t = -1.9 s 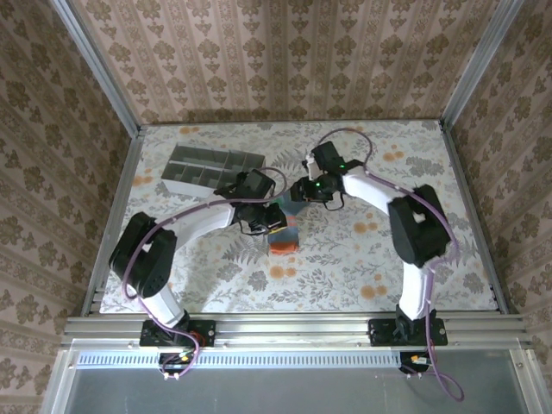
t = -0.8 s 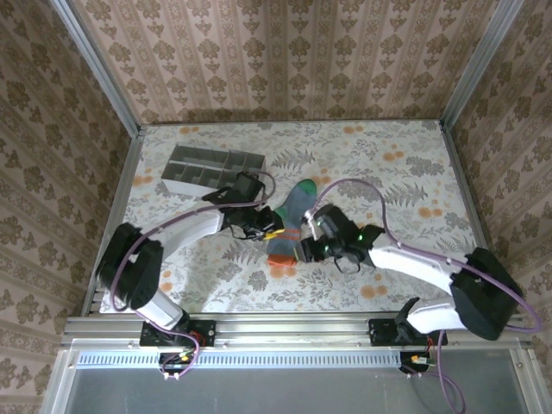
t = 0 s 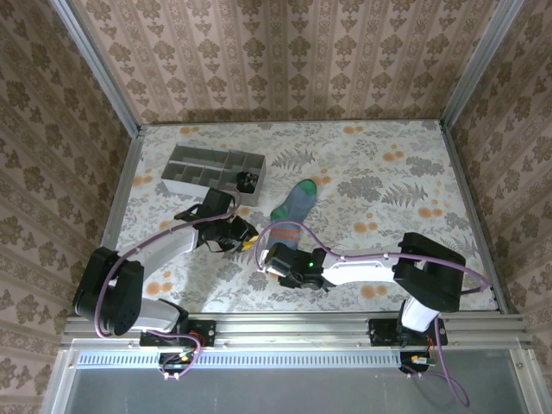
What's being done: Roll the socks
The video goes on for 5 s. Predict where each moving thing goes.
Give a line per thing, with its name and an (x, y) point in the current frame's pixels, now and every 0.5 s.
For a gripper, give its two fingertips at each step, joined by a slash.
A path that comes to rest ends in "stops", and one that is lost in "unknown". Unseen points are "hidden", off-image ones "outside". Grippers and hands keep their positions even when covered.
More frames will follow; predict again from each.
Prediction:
robot's left gripper: (252, 242)/(256, 238) (249, 244)/(253, 239) (248, 249)/(252, 243) (245, 255)/(249, 250) (240, 262)/(243, 256) (242, 259)/(245, 253) (246, 256)/(248, 250) (248, 254)/(250, 249) (251, 251)/(253, 247) (258, 249)/(261, 244) (261, 246)/(266, 238)
robot's right gripper: (285, 272)/(289, 259) (278, 269)/(278, 269) (278, 281)/(282, 269) (276, 282)/(277, 268) (272, 272)/(272, 271) (274, 265)/(275, 265) (276, 259)/(276, 259) (277, 255)/(277, 255) (277, 248)/(277, 248) (279, 243)/(279, 243) (280, 243)/(280, 243)

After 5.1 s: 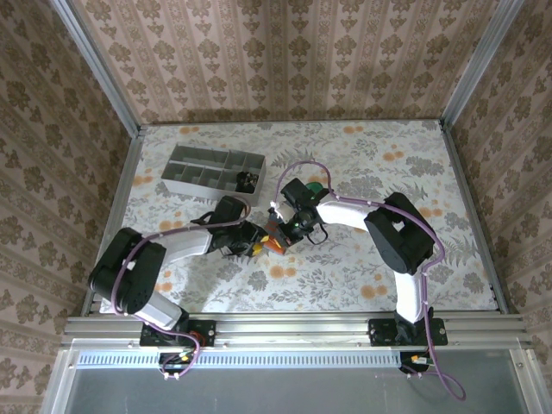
blue sock with green toe and orange cuff: (290, 215) (289, 216) (275, 226) (272, 229) (272, 229) (273, 227) (274, 226) (274, 228) (275, 228) (273, 230) (272, 233)
robot's left gripper: (261, 247)/(266, 239) (265, 242)/(265, 242) (251, 263)/(251, 263) (250, 267)/(250, 267) (249, 265)/(249, 265) (241, 261)/(246, 247) (249, 256)/(253, 246) (252, 258)/(256, 248) (255, 257)/(256, 255) (253, 266)/(253, 266) (249, 269)/(249, 269)
robot's right gripper: (280, 243)/(280, 243) (279, 244)/(281, 243) (273, 264)/(278, 250) (266, 281)/(266, 267) (261, 265)/(261, 261) (266, 260)/(266, 260) (269, 258)/(269, 257) (270, 258)/(270, 257) (271, 257)/(271, 257) (280, 269)/(285, 257) (269, 282)/(267, 266)

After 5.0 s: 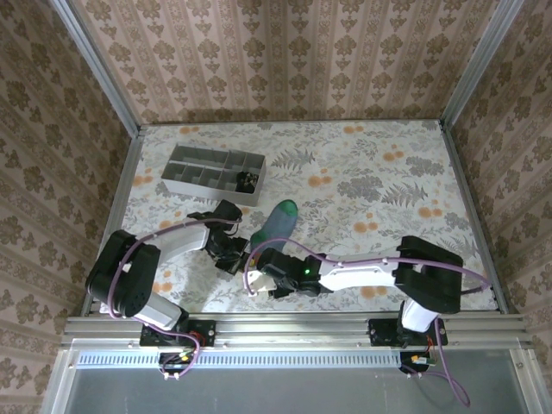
robot's left gripper: (249, 269)/(249, 269) (248, 269)/(248, 269) (247, 267)/(247, 267) (239, 270)/(246, 259) (235, 267)/(243, 252) (249, 263)/(255, 249) (254, 264)/(255, 264) (252, 274)/(253, 273) (253, 274)/(253, 273) (245, 271)/(251, 257) (248, 267)/(253, 258)
robot's right gripper: (269, 281)/(267, 266) (265, 266)/(264, 263) (265, 266)/(265, 264) (266, 266)/(266, 264) (266, 264)/(267, 262) (267, 263)/(268, 262) (268, 264)/(270, 261) (274, 276)/(277, 261) (267, 271)/(268, 267) (268, 266)/(269, 266) (269, 266)/(270, 266)

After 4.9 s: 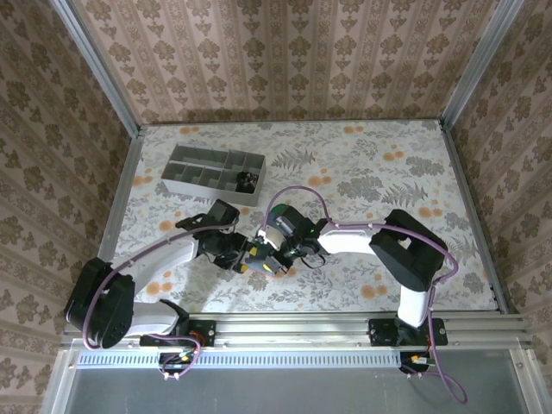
robot's left gripper: (247, 266)/(253, 255) (250, 267)/(256, 257) (248, 267)/(256, 254) (248, 268)/(255, 257) (256, 266)/(256, 265) (254, 273)/(255, 272) (254, 273)/(255, 272) (250, 270)/(251, 269) (245, 270)/(249, 263) (237, 266)/(243, 256) (247, 270)/(254, 259)
robot's right gripper: (269, 266)/(269, 266) (270, 265)/(270, 265) (271, 265)/(271, 264) (271, 265)/(271, 264) (272, 265)/(273, 264) (281, 285)/(284, 270) (269, 278)/(269, 266) (267, 272)/(267, 271) stops

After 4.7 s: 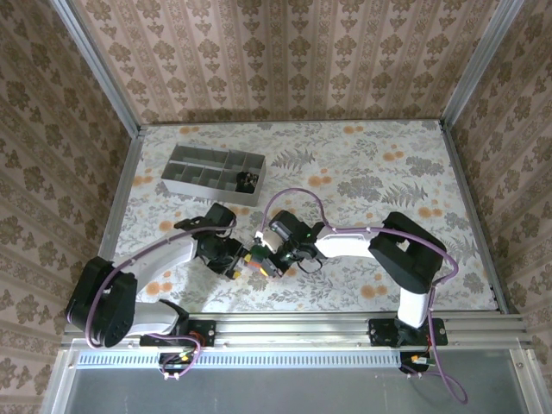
blue sock with green toe and orange cuff: (270, 243) (272, 244) (275, 244) (262, 248) (254, 251) (257, 250) (258, 250) (259, 250) (260, 250) (263, 250) (268, 250)
robot's left gripper: (239, 272)/(247, 261) (248, 269)/(256, 257) (257, 269)/(262, 262) (241, 266)/(241, 264) (237, 274)/(238, 272) (239, 274)/(240, 273) (239, 274)/(240, 272) (236, 273)/(241, 260) (229, 265)/(235, 252) (238, 273)/(245, 262) (245, 270)/(252, 260)
robot's right gripper: (267, 272)/(267, 271) (268, 271)/(268, 271) (269, 270)/(270, 269) (276, 281)/(282, 268) (253, 291)/(255, 274) (248, 281)/(249, 267) (250, 274)/(250, 273) (253, 272)/(253, 271) (256, 272)/(257, 271) (259, 270)/(260, 270) (264, 269)/(264, 269)

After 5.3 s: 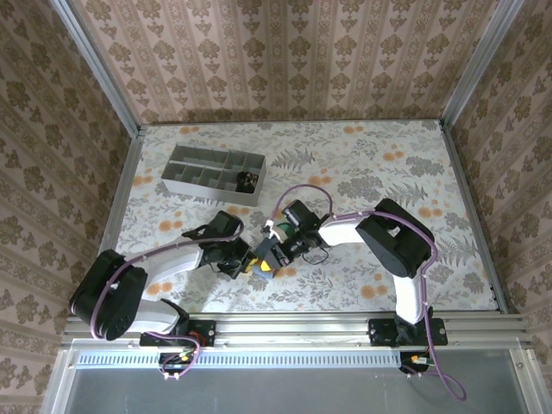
robot's left gripper: (252, 267)/(253, 266) (250, 268)/(252, 266) (250, 268)/(252, 267) (243, 266)/(251, 257) (238, 256)/(247, 243) (244, 261)/(254, 250) (246, 260)/(255, 251) (251, 260)/(261, 252) (256, 260)/(265, 253) (261, 254)/(262, 253) (240, 259)/(241, 258)
robot's right gripper: (267, 268)/(267, 268) (280, 285)/(287, 268) (261, 276)/(266, 260) (265, 271)/(265, 270) (266, 271)/(266, 270) (266, 269)/(267, 268) (268, 268)/(268, 267) (269, 267)/(270, 266) (273, 265)/(274, 265) (274, 266)/(281, 261) (267, 285)/(275, 269)

